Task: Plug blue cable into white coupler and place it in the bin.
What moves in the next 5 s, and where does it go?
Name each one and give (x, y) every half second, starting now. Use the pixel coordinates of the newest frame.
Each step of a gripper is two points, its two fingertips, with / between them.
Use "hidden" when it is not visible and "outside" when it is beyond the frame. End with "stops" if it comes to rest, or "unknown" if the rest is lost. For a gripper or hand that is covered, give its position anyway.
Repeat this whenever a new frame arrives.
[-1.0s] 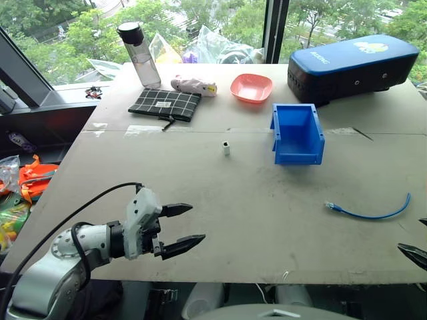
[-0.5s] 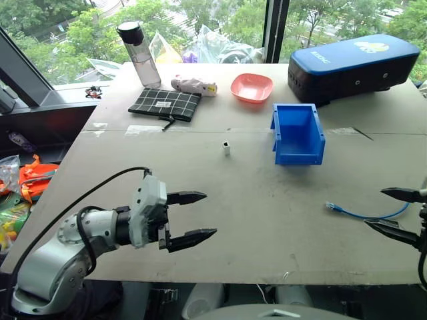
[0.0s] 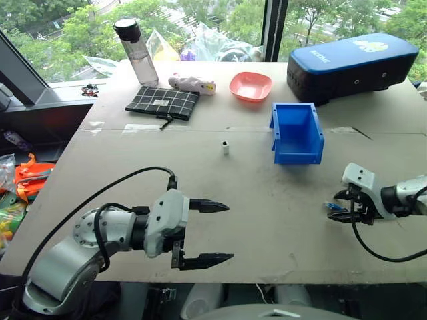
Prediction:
blue ethernet cable: (374, 215) (365, 211) (301, 192) (305, 193) (308, 192) (314, 188) (316, 182) (321, 168) (325, 167) (333, 171) (340, 175)
left gripper: (230, 208)/(234, 255) (225, 202)/(232, 246) (213, 189)/(226, 224) (240, 185)/(251, 217) (268, 189)/(274, 209) (277, 196)/(279, 200) (280, 193)/(282, 196) (281, 185)/(282, 187) (234, 177)/(245, 188) (227, 162)/(234, 169) (220, 146)/(223, 151)
right gripper: (333, 197)/(327, 215) (322, 200)/(321, 206) (270, 201)/(270, 205) (292, 199)/(289, 233) (322, 217)/(309, 251) (316, 210)/(302, 234) (294, 179)/(286, 182) (285, 179)/(282, 181) (289, 177)/(286, 180) (294, 180)/(290, 183) (299, 183)/(295, 186)

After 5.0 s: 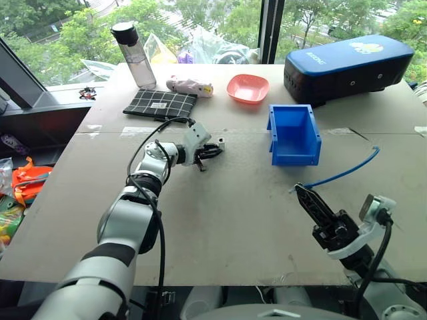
blue ethernet cable: (340, 175) (341, 177) (342, 177) (342, 179) (319, 162) (297, 146) (275, 140) (268, 141) (256, 142) (275, 119) (299, 91)
white coupler: (222, 144) (224, 142) (223, 142) (223, 142) (237, 161) (251, 180) (256, 189) (255, 189) (254, 189) (261, 173) (269, 153)
left gripper: (220, 146)/(223, 151) (219, 143)/(224, 149) (217, 137)/(226, 149) (217, 133)/(230, 149) (234, 155)/(243, 168) (252, 176)/(256, 188) (258, 185)/(262, 197) (257, 186)/(260, 198) (256, 185)/(260, 197) (249, 177)/(255, 194) (242, 167)/(251, 191)
right gripper: (299, 183)/(295, 186) (299, 185)/(295, 188) (299, 186)/(295, 189) (299, 188)/(295, 191) (284, 183)/(280, 186) (269, 178)/(265, 182) (256, 179)/(253, 185) (256, 180)/(254, 187) (254, 181)/(252, 189) (263, 163)/(260, 170) (273, 141)/(270, 147)

